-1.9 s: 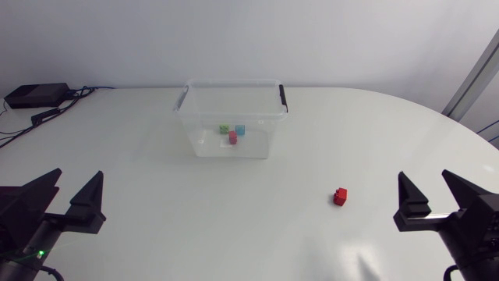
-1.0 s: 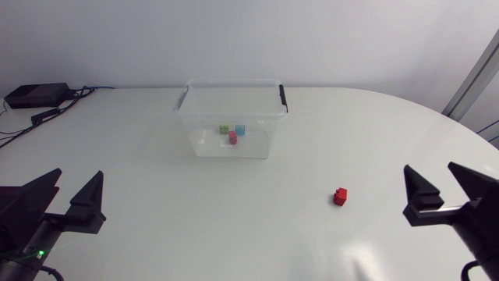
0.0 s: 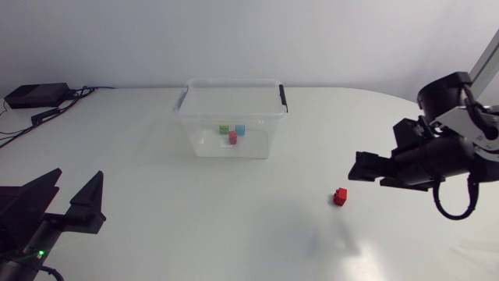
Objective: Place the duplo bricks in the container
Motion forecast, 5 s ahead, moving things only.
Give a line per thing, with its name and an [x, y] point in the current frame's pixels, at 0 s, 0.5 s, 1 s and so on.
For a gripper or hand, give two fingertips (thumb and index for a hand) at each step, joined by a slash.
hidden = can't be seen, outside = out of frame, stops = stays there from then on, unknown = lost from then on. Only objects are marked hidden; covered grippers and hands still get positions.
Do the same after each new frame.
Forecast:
red duplo brick: [340, 197] [338, 201] [332, 206] [323, 212] [313, 218] [302, 208] [298, 204] [296, 202] hidden hidden [200, 225]
hand on the right: outside outside [405, 212]/[392, 212] outside outside [379, 240]/[369, 240] outside outside outside outside [349, 279]/[337, 279]
robot's right gripper: [345, 181]/[379, 188] [331, 199]/[363, 207] [324, 201]/[355, 208] [320, 206]/[351, 213] [305, 208]/[336, 210] [302, 216]/[334, 215] [297, 217]/[328, 216] [285, 209]/[310, 200] [285, 210]/[301, 202] [280, 233]/[306, 210] [276, 275]/[297, 241]

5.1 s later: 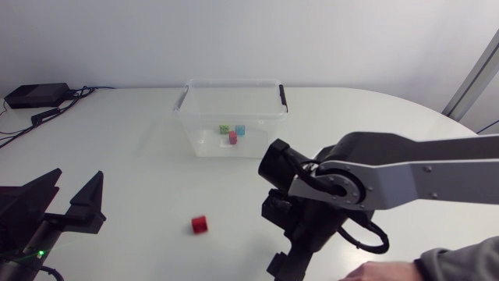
red duplo brick: [200, 225] [185, 197] [170, 169] [167, 164] [167, 164] [167, 164] [167, 164] [194, 175] [249, 199] stops
robot's right gripper: outside/[300, 246] [264, 228]/[281, 199] [239, 190]/[258, 169] [224, 191]/[242, 169] [210, 191]/[228, 170] [197, 188]/[216, 168] [192, 186]/[211, 166] [183, 176]/[202, 156] [197, 186]/[215, 166] [245, 195]/[264, 174] [239, 214]/[263, 194]

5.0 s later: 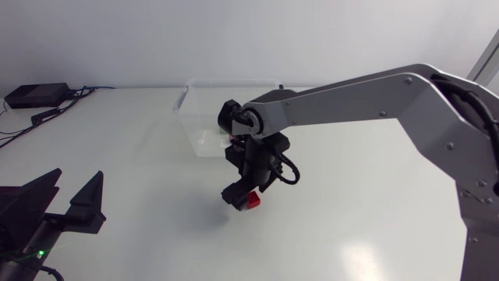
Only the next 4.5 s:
red duplo brick: [252, 200] [250, 200] [248, 181] [259, 115] [256, 100] [241, 136] stops
robot's right gripper: [239, 214]/[264, 194] [244, 214]/[261, 203] [247, 203]/[255, 199] [258, 124]/[268, 121] [251, 97]/[271, 92] [271, 91]/[306, 82] [325, 109]/[366, 100] [359, 161]/[403, 152] [379, 170]/[423, 166] [388, 176]/[432, 176]

